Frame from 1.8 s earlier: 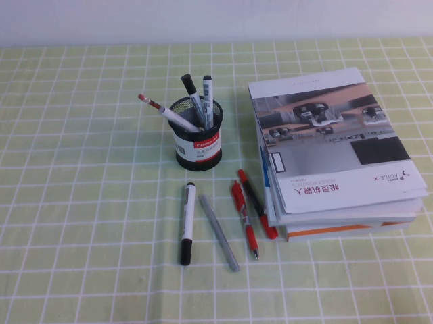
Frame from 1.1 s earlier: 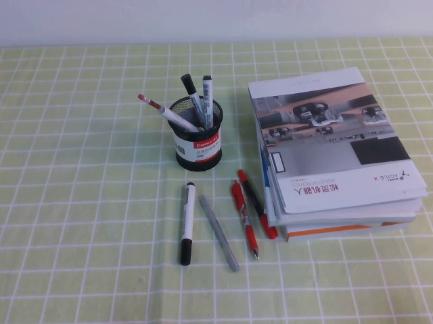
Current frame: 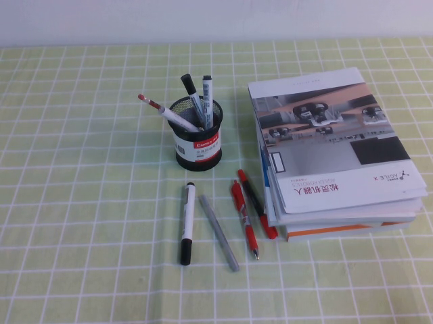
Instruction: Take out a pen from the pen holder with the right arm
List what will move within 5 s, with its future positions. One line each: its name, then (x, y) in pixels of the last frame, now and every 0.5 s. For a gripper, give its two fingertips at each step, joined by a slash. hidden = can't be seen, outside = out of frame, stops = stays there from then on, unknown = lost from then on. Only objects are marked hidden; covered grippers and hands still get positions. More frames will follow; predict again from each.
black robot gripper: outside outside outside outside (387, 200)/(378, 184) (227, 164)/(232, 145) (208, 114)/(214, 90) (197, 107)/(205, 83) (190, 103)/(201, 79) (187, 103)/(199, 79) (187, 107)/(201, 84)

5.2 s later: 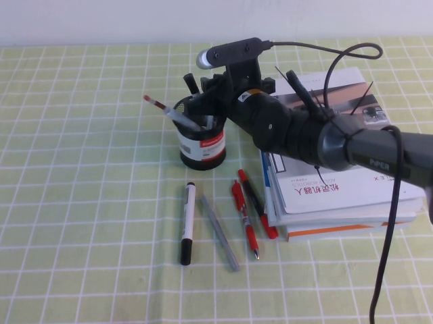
white whiteboard marker with black cap: (210, 115) (217, 111) (217, 82) (221, 169) (225, 225) (230, 224) (233, 225) stops
black mesh pen holder: (201, 133) (209, 131) stops
white pen with red tip: (179, 117) (190, 118) stops
black robot gripper: (187, 108)/(202, 85) (182, 95)/(193, 81) (179, 52)/(180, 41) (173, 110)/(171, 101) (175, 180)/(173, 171) (182, 188)/(180, 180) (185, 190)/(183, 182) (187, 191)/(185, 182) (193, 183)/(192, 173) (250, 188)/(250, 171) (334, 236)/(336, 205)

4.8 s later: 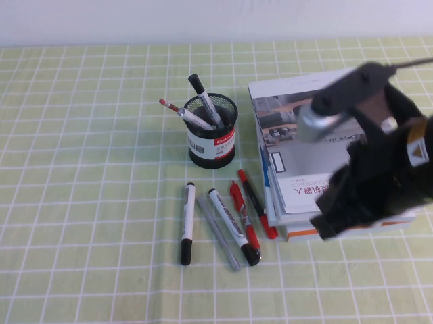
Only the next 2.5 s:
black robot gripper: (317, 229)/(320, 202) (360, 246)/(361, 210) outside outside outside outside

